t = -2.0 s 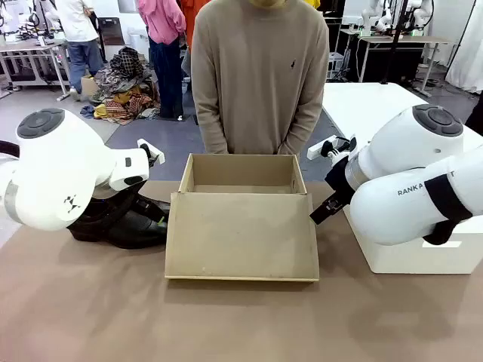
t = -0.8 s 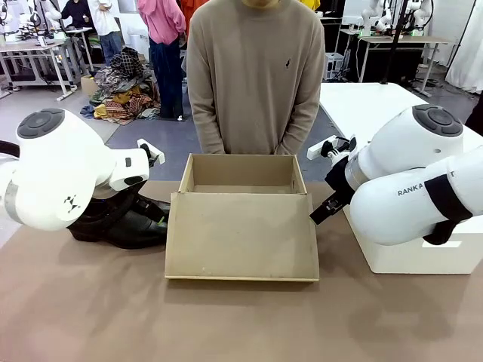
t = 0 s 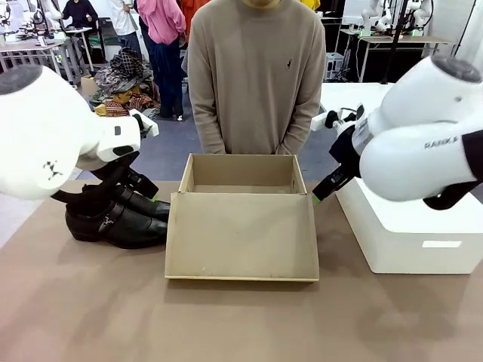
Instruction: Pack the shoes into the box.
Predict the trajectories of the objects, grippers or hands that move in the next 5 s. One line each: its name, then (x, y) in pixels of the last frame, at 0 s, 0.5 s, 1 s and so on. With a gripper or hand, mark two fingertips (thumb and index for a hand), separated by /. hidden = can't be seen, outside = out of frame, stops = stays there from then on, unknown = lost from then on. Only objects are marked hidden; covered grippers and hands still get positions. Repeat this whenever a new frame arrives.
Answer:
white tissue paper sheet: (415, 202) (415, 202) (415, 202) (415, 202) (415, 202) (415, 202) (416, 202) (401, 174) (361, 108) (295, 74) (219, 101)
hand on the left: outside outside outside outside outside outside outside outside outside (270, 113)/(282, 126) (201, 122)/(206, 134)
hand on the right: outside outside outside outside outside (347, 156)/(360, 164) (415, 198)/(439, 197) (417, 202)/(433, 197) outside outside (252, 92)/(247, 100)
robot's left gripper: (154, 197)/(128, 181) (147, 183)/(122, 165) (142, 173)/(123, 149) (134, 156)/(120, 133) (127, 144)/(112, 122) (126, 146)/(110, 125) (123, 142)/(104, 123) (123, 140)/(104, 121) (123, 140)/(104, 121) (113, 141)/(100, 116) (85, 142)/(89, 115)
robot's right gripper: (340, 184)/(315, 199) (348, 163)/(324, 180) (351, 154)/(330, 170) (359, 140)/(344, 157) (361, 140)/(348, 158) (364, 138)/(350, 156) (372, 133)/(358, 150) stops

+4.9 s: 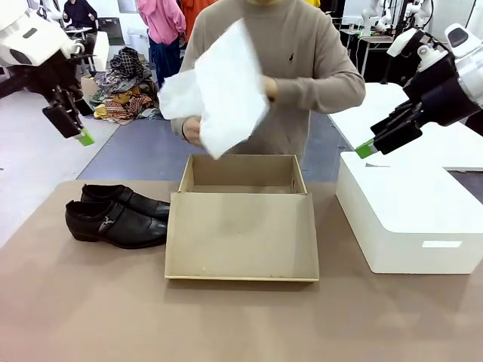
white tissue paper sheet: (220, 90) (216, 142) (223, 170) (231, 191) (238, 202) (242, 213) stops
hand on the left: (205, 121)/(211, 132) (185, 128)/(186, 143) (199, 148)/(200, 165) (206, 166)/(205, 181) (201, 182)/(194, 192) (198, 194)/(184, 200) (267, 189)/(264, 212) (241, 197)/(228, 224) (229, 194)/(211, 224) (230, 190)/(213, 218) (235, 212)/(220, 242)
hand on the right: (245, 80)/(239, 88) (278, 140)/(280, 149) (254, 143)/(256, 151) (248, 146)/(251, 153) (270, 148)/(273, 153) (288, 149)/(291, 152) (267, 157)/(275, 175) (252, 169)/(258, 185) (229, 161)/(231, 172) (222, 173)/(221, 185) (218, 187)/(219, 198)
robot's left gripper: (91, 141)/(91, 113) (66, 149)/(81, 124) (66, 148)/(81, 123) (71, 153)/(86, 130) (83, 156)/(95, 136) (92, 163)/(103, 145) (92, 162)/(102, 143) (100, 172)/(110, 156) (103, 179)/(112, 163) (105, 189)/(114, 174) (107, 188)/(116, 174)

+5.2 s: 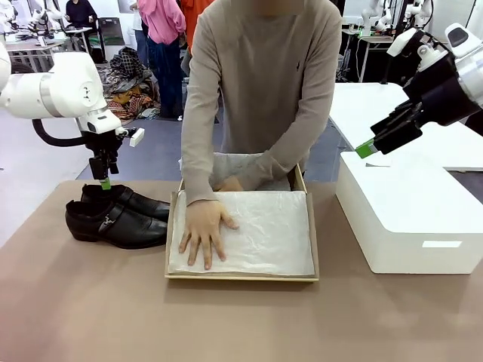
black leather shoe: (127, 205) (127, 205) (127, 205) (127, 204) (127, 204) (126, 203) (119, 192) (102, 161) (125, 148) (146, 137) (161, 137)
hand on the left: (237, 228)/(223, 259) (225, 153)/(224, 166) (225, 157)/(226, 169) (203, 137)/(203, 148) (181, 118)/(180, 127) (195, 129)/(195, 137) (230, 156)/(226, 164) outside outside outside outside
hand on the right: (214, 188)/(217, 199) (260, 158)/(260, 169) (261, 159)/(260, 170) (280, 149)/(286, 158) (299, 139)/(311, 146) (299, 113)/(312, 115) (282, 16)/(294, 0) (266, 30)/(278, 19) outside outside outside
robot's left gripper: (107, 188)/(116, 174) (108, 194)/(117, 180) (109, 200)/(118, 186) (111, 201)/(118, 190) (113, 200)/(116, 195) (113, 198)/(113, 197) (104, 187)/(104, 186) (86, 158)/(86, 157) (98, 140)/(98, 140) (129, 131)/(129, 131) (133, 132)/(133, 131)

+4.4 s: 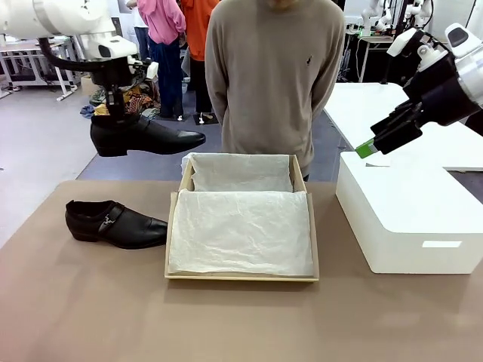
black leather shoe: (143, 137) (158, 137) (173, 138) (191, 139) (218, 146) (234, 154) (235, 164) (238, 172) (240, 177) (238, 183) (236, 188)
robot's left gripper: (125, 132)/(125, 132) (133, 132)/(133, 131) (134, 132)/(134, 132) (172, 133)/(172, 133) (202, 139)/(202, 139) (215, 148)/(215, 147) (216, 158)/(216, 157) (219, 166)/(219, 165) (221, 170)/(221, 170) (222, 172)/(221, 171) (220, 169)/(219, 161)

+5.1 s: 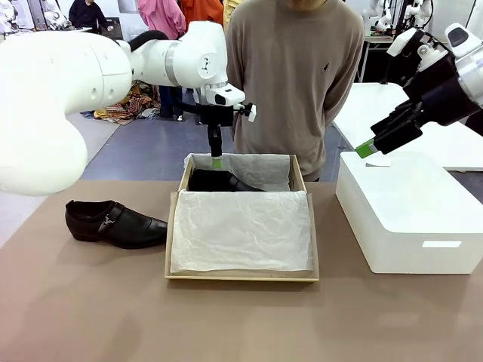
hand on the left: outside outside outside outside outside (214, 154)/(207, 164) (215, 166)/(209, 178) (215, 177)/(211, 190) (213, 168)/(207, 179) (210, 160)/(202, 169) (208, 148)/(200, 156)
hand on the right: outside outside outside outside outside (299, 159)/(301, 177) (274, 171)/(274, 185) (250, 182)/(248, 192) (253, 179)/(250, 189) (255, 175)/(252, 185) (257, 171)/(253, 182)
robot's left gripper: (218, 166)/(217, 156) (209, 152)/(208, 141) (213, 157)/(212, 145) (213, 157)/(212, 145) (194, 149)/(195, 136) (135, 163)/(143, 146) (119, 176)/(130, 158) (120, 176)/(132, 158) (120, 176)/(132, 159) (105, 184)/(115, 167) (90, 196)/(102, 179)

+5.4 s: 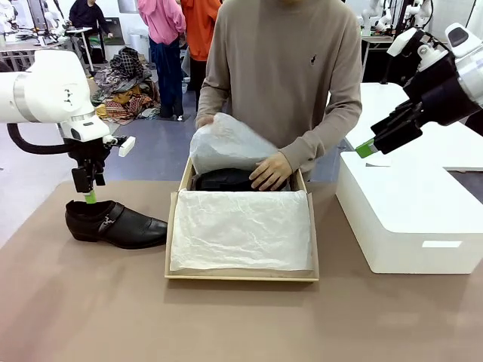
black leather shoe with buckle: (115, 225) (115, 225) (115, 225) (115, 225) (115, 225) (115, 225) (116, 224) (117, 221) (115, 212) (110, 196) (105, 180)
white tissue paper sheet: (239, 202) (241, 216) stops
hand on the left: (213, 120)/(211, 129) (230, 164)/(224, 188) (229, 183)/(221, 192) (226, 185)/(213, 194) (229, 176)/(217, 188) (230, 139)/(226, 155) (227, 124)/(226, 134) (224, 150)/(221, 157) (213, 156)/(209, 164) (208, 159)/(202, 167) (202, 162)/(196, 171)
hand on the right: (257, 164)/(251, 178) (265, 166)/(261, 182) (268, 168)/(269, 184) (248, 173)/(249, 190) (250, 170)/(256, 191) (259, 148)/(265, 170) (281, 136)/(283, 150) (298, 156)/(300, 167) outside outside (302, 176)/(305, 184)
robot's left gripper: (91, 202)/(102, 185) (92, 202)/(103, 186) (92, 203)/(103, 186) (91, 208)/(103, 192) (93, 212)/(103, 197) (94, 215)/(104, 201) (97, 218)/(106, 206) (100, 216)/(103, 211) (96, 211)/(97, 210) (81, 197)/(81, 196) (76, 178)/(76, 178)

